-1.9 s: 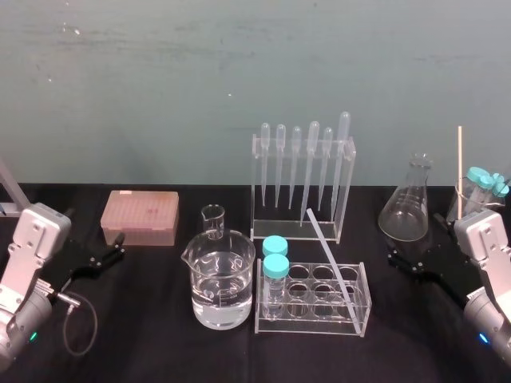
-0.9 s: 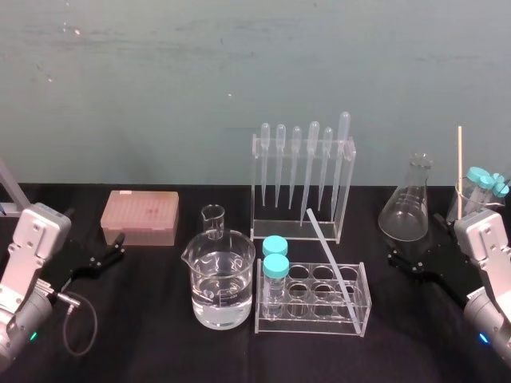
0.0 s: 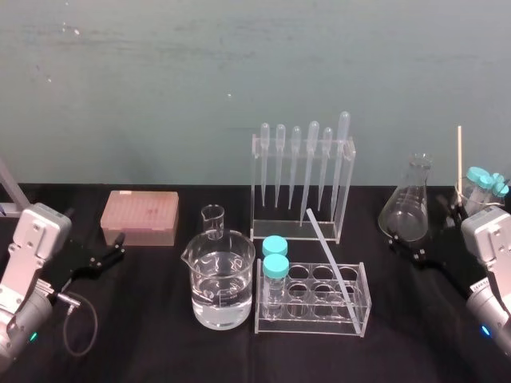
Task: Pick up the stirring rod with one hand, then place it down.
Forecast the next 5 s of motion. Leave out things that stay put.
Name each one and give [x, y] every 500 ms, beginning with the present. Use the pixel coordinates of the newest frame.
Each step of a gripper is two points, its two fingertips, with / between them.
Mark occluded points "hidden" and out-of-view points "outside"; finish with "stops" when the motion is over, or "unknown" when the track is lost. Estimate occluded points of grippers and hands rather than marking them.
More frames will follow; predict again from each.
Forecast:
translucent white stirring rod: [334, 271] [334, 271] [334, 271] [334, 271] [334, 271] [334, 271] [335, 270] [331, 225] [334, 191] [339, 183] [341, 188]
robot's right gripper: [388, 222]/[434, 198] [328, 187]/[373, 151] [291, 225]/[325, 196] [293, 236]/[325, 212] [294, 234]/[322, 213] [301, 228]/[315, 218] [309, 225]/[312, 223] [314, 189]/[317, 187] [315, 127]/[318, 124] [330, 151]/[333, 147] [328, 150]/[332, 147]

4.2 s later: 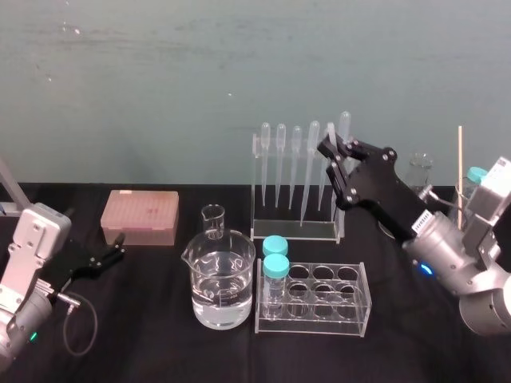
translucent white stirring rod: [337, 180] [340, 185] [343, 190] stops
robot's right gripper: [322, 140]/[325, 136] [329, 150]/[332, 147] stops

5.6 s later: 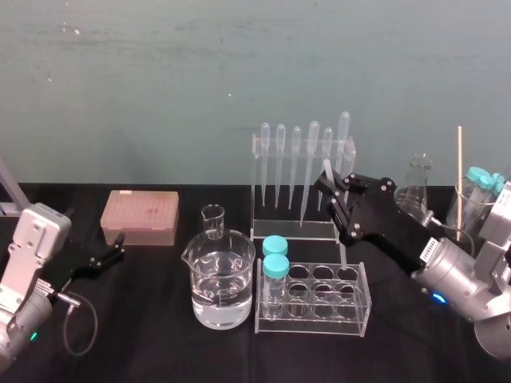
translucent white stirring rod: [336, 215] [343, 231] [337, 247] [332, 262] [331, 271] stops
robot's right gripper: [318, 176]/[321, 172] [323, 193]/[326, 189] [319, 204]/[322, 200] [307, 224]/[310, 221] [302, 237]/[304, 234] [302, 236]/[305, 232] [294, 241]/[307, 223] [288, 250]/[313, 216] [314, 176]/[349, 139] [363, 189]/[400, 166] [348, 223]/[382, 203]

